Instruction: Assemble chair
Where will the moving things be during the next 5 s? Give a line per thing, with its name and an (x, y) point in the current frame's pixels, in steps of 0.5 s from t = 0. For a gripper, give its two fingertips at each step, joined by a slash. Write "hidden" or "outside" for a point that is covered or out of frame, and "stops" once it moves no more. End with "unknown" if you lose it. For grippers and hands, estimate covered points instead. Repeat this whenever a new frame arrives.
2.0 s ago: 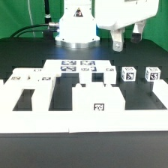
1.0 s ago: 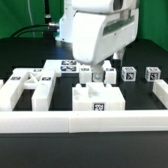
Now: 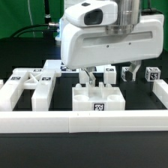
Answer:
white chair seat: (98, 98) (98, 98) (98, 98) (98, 98) (99, 98) (100, 98) (119, 100) (130, 101) (139, 101) stops
gripper: (97, 86)/(126, 81) (101, 85)/(133, 83) (102, 100)/(133, 98) (108, 103)/(128, 101) (117, 102)/(119, 102) (118, 102)/(119, 102) (137, 103)/(139, 103) (153, 104)/(155, 104) (159, 105)/(160, 105) (147, 100)/(161, 99) (123, 75)/(154, 72)

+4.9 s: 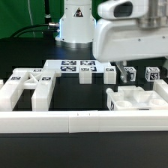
gripper: (129, 80)/(160, 77) (115, 71)/(144, 68) (98, 71)/(127, 70) (96, 73)/(124, 72) (97, 71)/(124, 70) (97, 70)/(124, 69) (98, 72)/(124, 71) (97, 76)/(122, 75) (101, 76)/(118, 75) (106, 70)/(117, 69) (109, 60)/(121, 59)

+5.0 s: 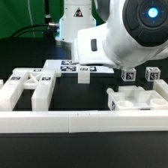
white chair leg: hidden (119, 51) (123, 55) (137, 54) (151, 57) (159, 64) (162, 75) (162, 81) (163, 84) (164, 86) (164, 86)
gripper: (109, 60)/(121, 59) (114, 49)/(127, 48) (117, 50)/(131, 49) (130, 44)/(145, 42) (146, 42)/(161, 41) (149, 49)/(164, 47) (156, 61)/outside (155, 66)/outside (154, 71)/outside (156, 71)/outside (148, 69)/outside

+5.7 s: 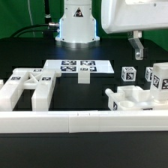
white chair seat: (140, 101) (140, 101) (140, 101) (140, 101) (142, 102) (148, 102) stops
white chair leg: (163, 86) (163, 86) (163, 86) (162, 86) (164, 86) (166, 87) stops
gripper: (146, 58)/outside (147, 67)/outside (148, 75)/outside (156, 74)/outside (157, 73)/outside (162, 74)/outside (166, 72)/outside (162, 71)/outside (158, 73)/outside (158, 74)/outside (157, 76)/outside

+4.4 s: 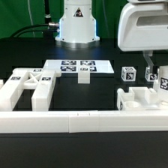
gripper: (158, 73)/outside (159, 75)/outside (158, 79)/outside (164, 77)/outside (162, 77)/outside (164, 76)/outside (165, 76)/outside (166, 76)/outside (161, 74)/outside (155, 77)/outside (157, 77)/outside

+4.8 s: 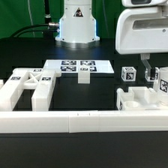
gripper: (156, 77)/outside (155, 81)/outside (161, 80)/outside (163, 80)/outside (161, 79)/outside (163, 78)/outside (158, 77)/outside (151, 77)/outside (153, 77)/outside (153, 79)/outside (163, 78)/outside

